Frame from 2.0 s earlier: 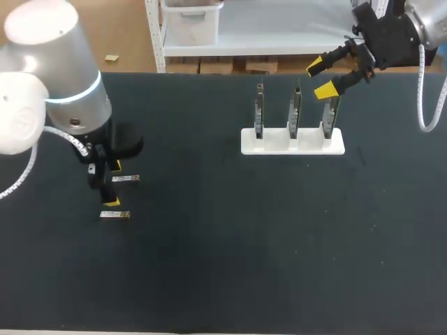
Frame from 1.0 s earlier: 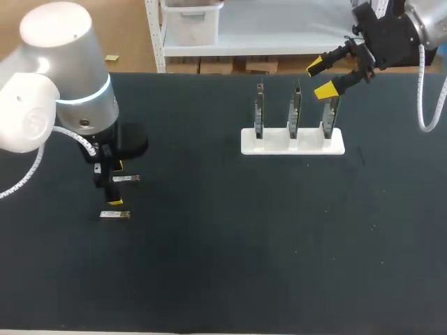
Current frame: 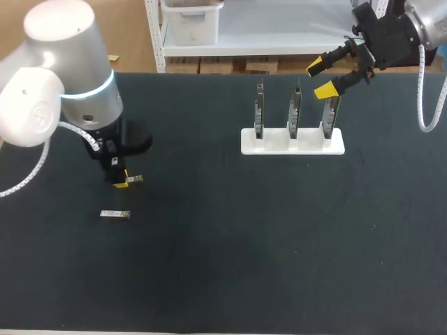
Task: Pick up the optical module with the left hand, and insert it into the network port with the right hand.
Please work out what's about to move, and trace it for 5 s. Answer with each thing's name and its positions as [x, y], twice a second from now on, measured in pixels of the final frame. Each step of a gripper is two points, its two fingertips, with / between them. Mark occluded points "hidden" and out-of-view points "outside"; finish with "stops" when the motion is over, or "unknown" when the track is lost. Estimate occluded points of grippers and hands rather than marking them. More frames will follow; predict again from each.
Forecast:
silver optical module: [130, 179] [154, 150] [177, 98] [210, 61] [253, 38] [277, 38] [295, 41] [303, 53] [305, 60] [303, 64] [304, 64]
robot's left gripper: [123, 181]/[122, 185] [149, 158]/[150, 162] [169, 102]/[170, 105] [212, 55]/[214, 58] [250, 46]/[252, 50] [278, 44]/[278, 48] [295, 49]/[295, 53] [303, 62]/[303, 66] [304, 68]/[305, 72] [302, 72]/[303, 76] [304, 73]/[304, 77]

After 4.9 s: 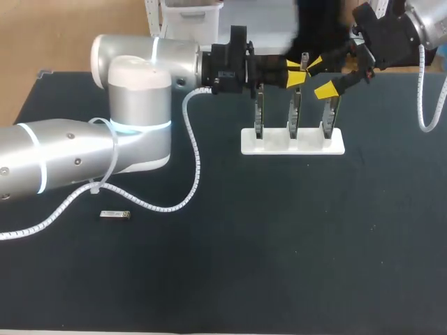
robot's right gripper: [317, 95]/[310, 74] [317, 95]/[310, 74] [317, 95]/[310, 74] [317, 95]/[310, 74] [317, 95]/[310, 74] [317, 95]/[310, 74] [317, 95]/[310, 74] [318, 87]/[312, 65] [315, 78]/[310, 55] [308, 77]/[303, 52] [305, 77]/[300, 54]

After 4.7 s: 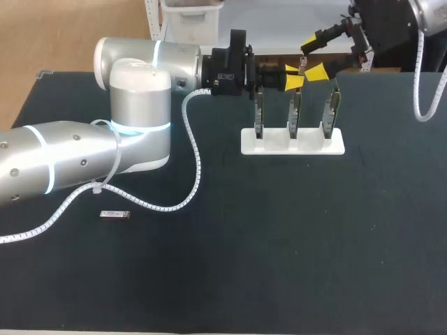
robot's left gripper: [302, 77]/[302, 80] [302, 77]/[302, 80] [302, 77]/[302, 80] [303, 78]/[303, 81] [301, 72]/[303, 86] [294, 68]/[298, 94] [288, 74]/[293, 100] [288, 79]/[292, 104] [289, 81]/[292, 106] [288, 83]/[291, 109] [288, 86]/[290, 111]
robot's right gripper: [307, 76]/[302, 52] [304, 77]/[299, 54] [301, 73]/[298, 58] [300, 66]/[300, 62] [301, 66]/[300, 62] stops

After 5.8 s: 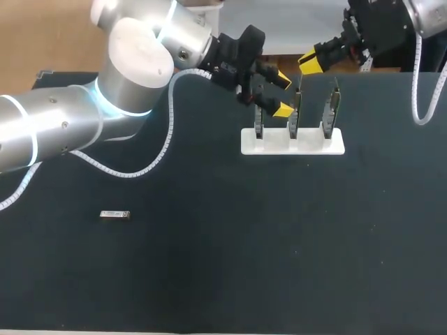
robot's right gripper: [302, 70]/[301, 66] [302, 69]/[301, 65] [301, 68]/[300, 64] [299, 70]/[299, 67] [298, 73]/[297, 69] [298, 73]/[297, 70] [298, 70]/[297, 66] [297, 73]/[295, 69] [297, 77]/[296, 73] [299, 77]/[295, 62] [312, 63]/[305, 44]

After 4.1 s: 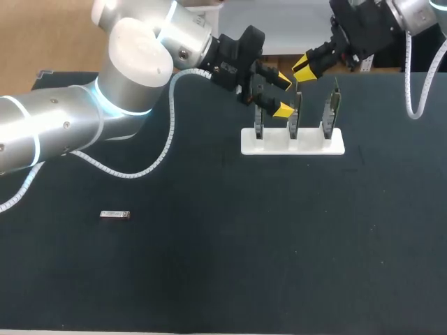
silver optical module: [298, 80] [298, 81] [299, 81] [299, 81] [299, 81] [299, 83] [298, 88] [298, 93] stops
robot's right gripper: [296, 77]/[296, 73] [299, 76]/[295, 57] [310, 64]/[305, 48] [300, 62]/[300, 61] [296, 66]/[296, 66] [296, 68]/[296, 68] [296, 76]/[296, 76] [297, 86]/[297, 86] [296, 86]/[296, 86] [302, 72]/[302, 72] [339, 75]/[339, 75]

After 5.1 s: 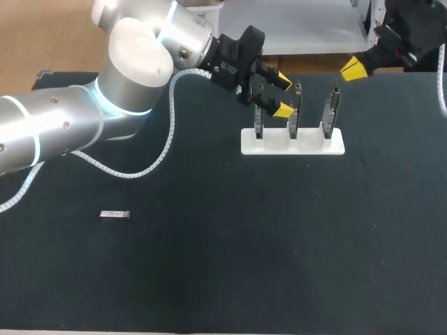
robot's left gripper: [288, 88]/[290, 112] [289, 88]/[290, 112] [289, 88]/[290, 112] [289, 88]/[290, 112] [289, 88]/[290, 112] [289, 88]/[290, 112] [288, 86]/[290, 111] [272, 55]/[271, 85] [214, 68]/[211, 103] [150, 117]/[149, 155] [131, 161]/[124, 200]
robot's right gripper: [343, 77]/[343, 77] [357, 81]/[357, 81] [356, 82]/[356, 82] [354, 81]/[354, 81] [353, 79]/[352, 79] [352, 81]/[351, 77] [355, 90]/[348, 69] stops

